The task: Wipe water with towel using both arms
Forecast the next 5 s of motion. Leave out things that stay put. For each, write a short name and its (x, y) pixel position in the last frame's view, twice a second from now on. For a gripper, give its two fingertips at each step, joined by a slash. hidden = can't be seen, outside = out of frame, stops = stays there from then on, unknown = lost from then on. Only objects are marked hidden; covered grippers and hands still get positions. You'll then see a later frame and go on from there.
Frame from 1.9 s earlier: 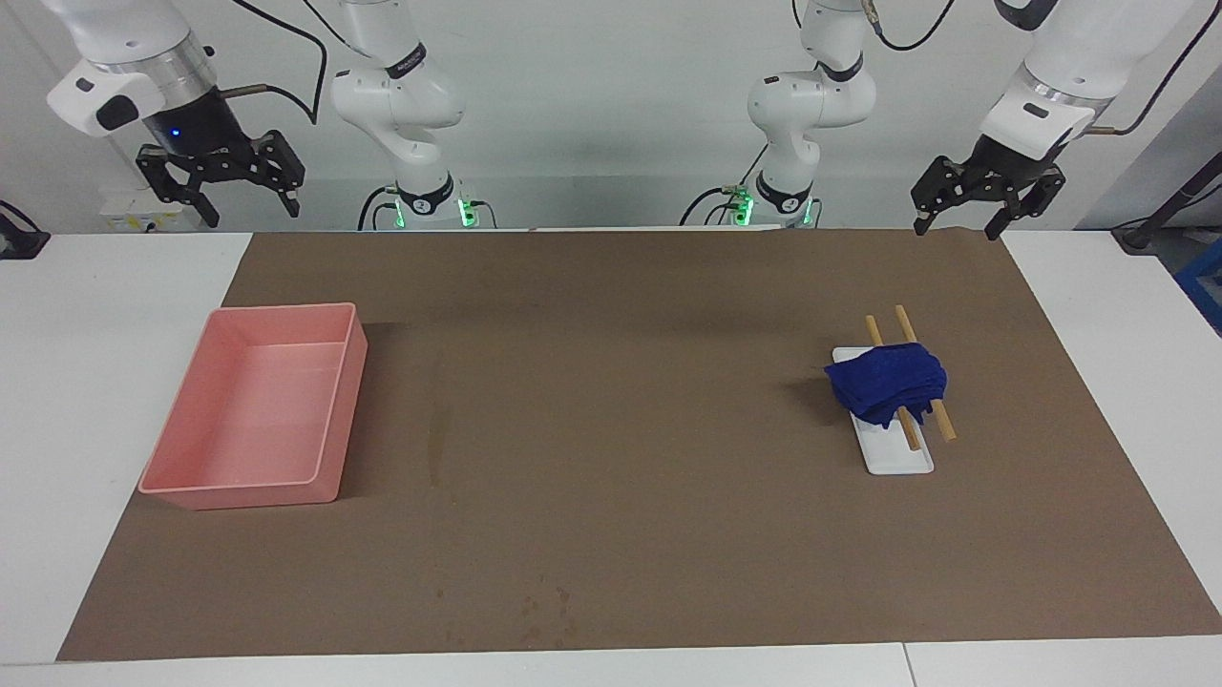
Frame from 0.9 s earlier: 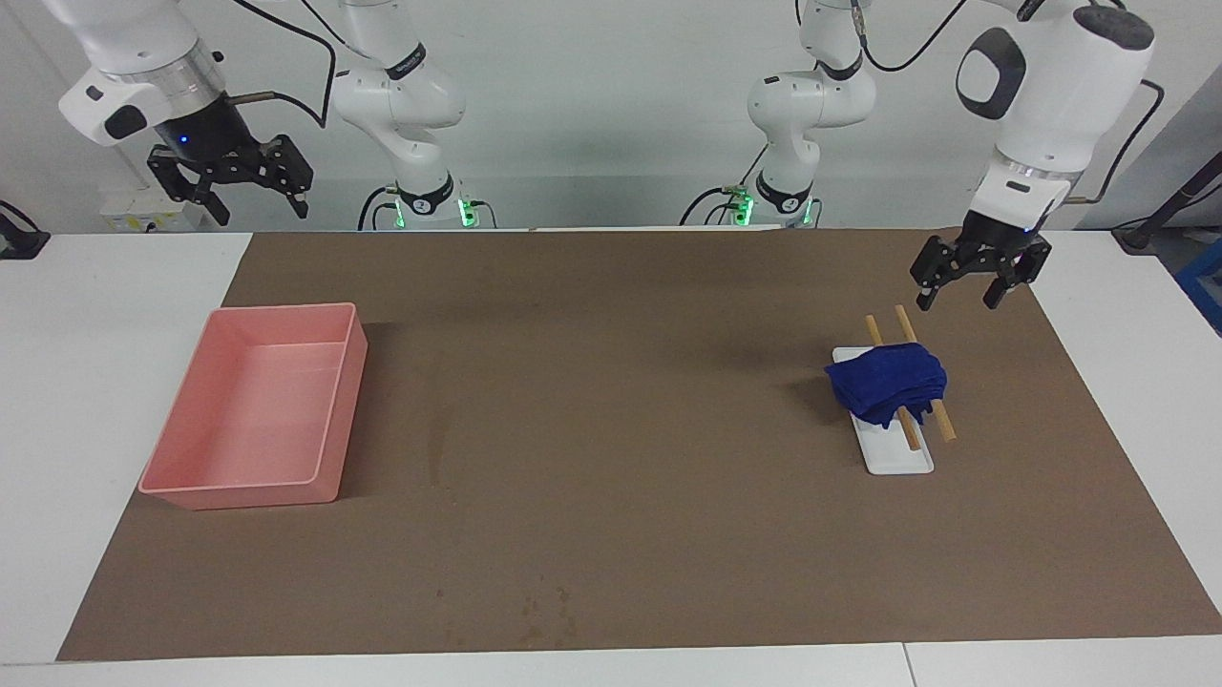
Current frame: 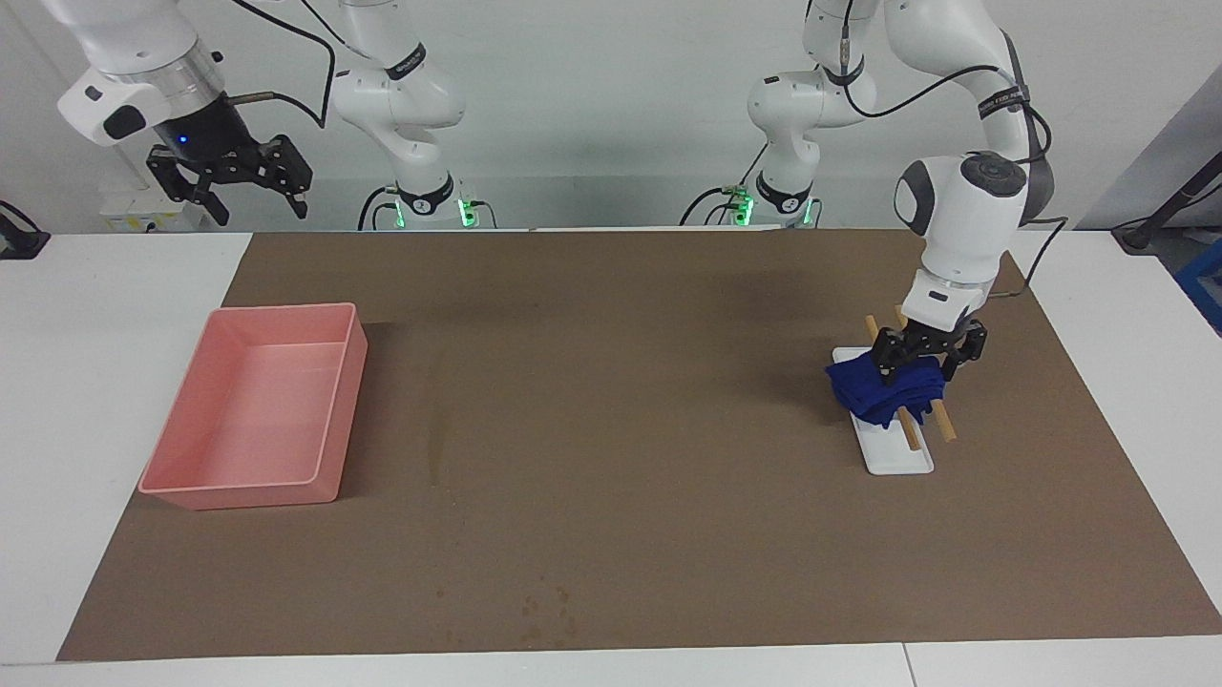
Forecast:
blue towel: (888, 384) (888, 385) (890, 385) (895, 383) (848, 361) (754, 337) (651, 316) (565, 296) (523, 273) (510, 265) (512, 261)
robot's left gripper: (891, 383)/(948, 377) (920, 383)/(941, 380) (923, 380)/(943, 378) (934, 373)/(944, 370) (898, 345)/(901, 339) (793, 326)/(791, 317) (678, 307)/(675, 299) (592, 281)/(589, 273) (544, 258)/(541, 250) (529, 245)/(525, 239) (526, 243)/(522, 236)
robot's right gripper: (226, 219)/(300, 213) (226, 219)/(300, 213) (226, 219)/(300, 213) (227, 219)/(300, 213) (229, 219)/(303, 213) (273, 222)/(345, 209) (351, 243)/(420, 226) (398, 236)/(453, 234) (460, 239)/(478, 259) (502, 238)/(504, 273) (511, 236)/(511, 266)

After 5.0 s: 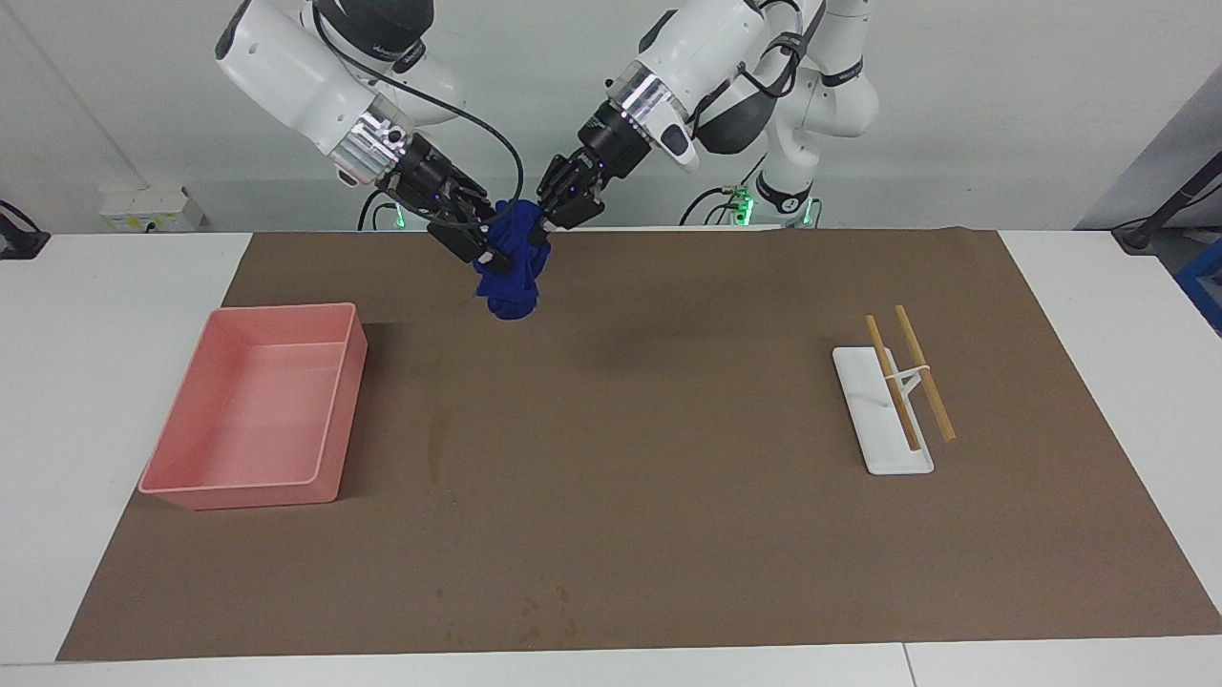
blue towel: (512, 261) (508, 263) (497, 262) (458, 283) (428, 318) (431, 369) (427, 411) (410, 451) (414, 479) (437, 485) (449, 487)
robot's left gripper: (526, 243)/(522, 236) (524, 243)/(520, 236) (597, 286)/(573, 254) (700, 325)/(707, 296) (770, 317)/(812, 297) (853, 275)/(915, 273) (875, 278)/(941, 279) (893, 268)/(961, 269) (913, 266)/(980, 266) stops
robot's right gripper: (511, 236)/(511, 266) (513, 252)/(516, 261) (500, 251)/(509, 254) (455, 259)/(469, 258) (423, 306)/(436, 302) (440, 372)/(452, 368) (432, 401)/(444, 396) (410, 441)/(423, 436) (417, 474)/(430, 468) (478, 469)/(492, 466) (449, 479)/(462, 474)

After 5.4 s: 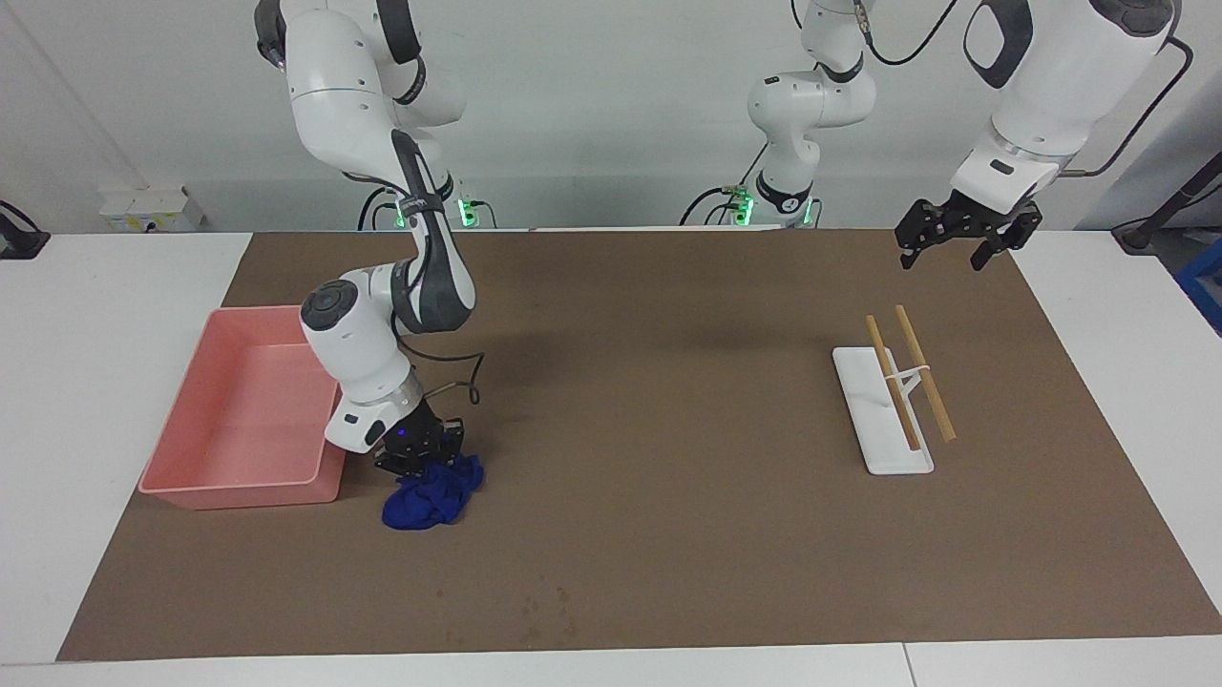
blue towel: (431, 492) (433, 456) (416, 401) (426, 376) (435, 367) (411, 358) (329, 328) (252, 339) (245, 384) (254, 387) (277, 395)
robot's right gripper: (435, 478)/(448, 473) (433, 438)/(445, 433) (413, 386)/(425, 382) (420, 359)/(431, 357) (449, 354)/(460, 354) (408, 340)/(422, 340) (278, 291)/(295, 288) (215, 327)/(233, 323) (231, 359)/(247, 355) (214, 363)/(257, 352) (186, 337)/(259, 319)

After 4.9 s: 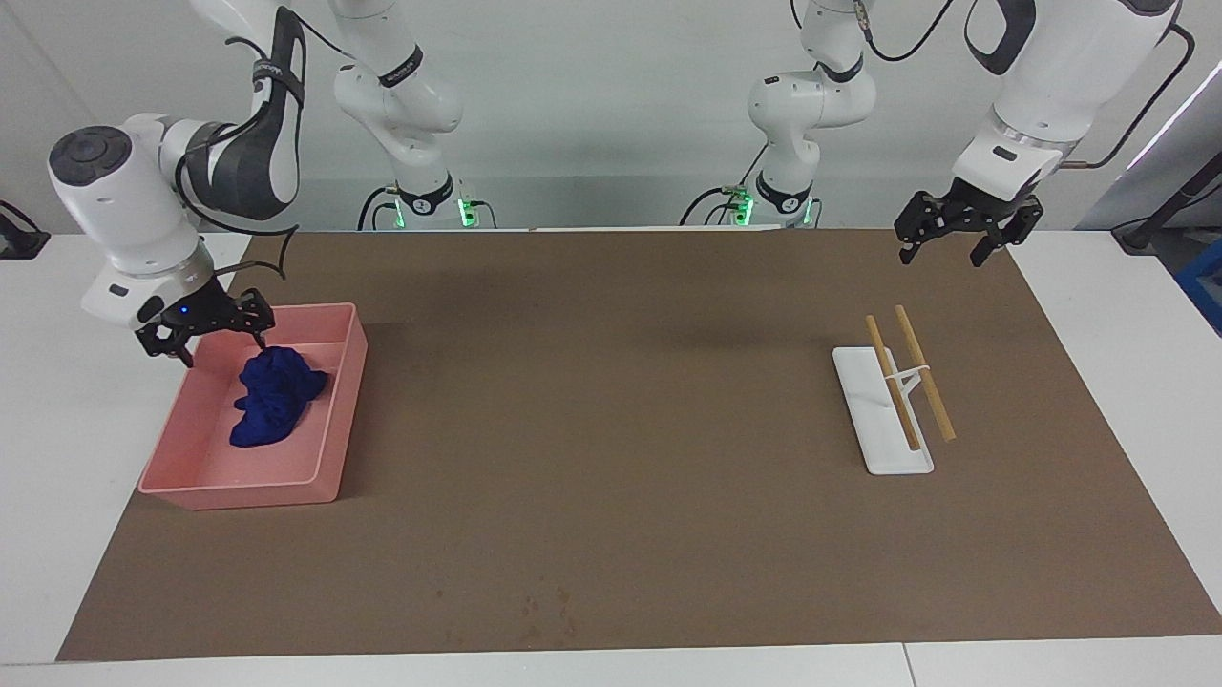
robot's right gripper: (185, 346)/(257, 328) (204, 266)/(280, 242) (244, 223)/(318, 202) (289, 217)/(364, 203) (265, 224)/(341, 210) (265, 240)/(340, 227) (249, 247)/(325, 236) (226, 248)/(303, 235) (226, 254)/(304, 242) (232, 258)/(309, 249) (245, 258)/(322, 247)

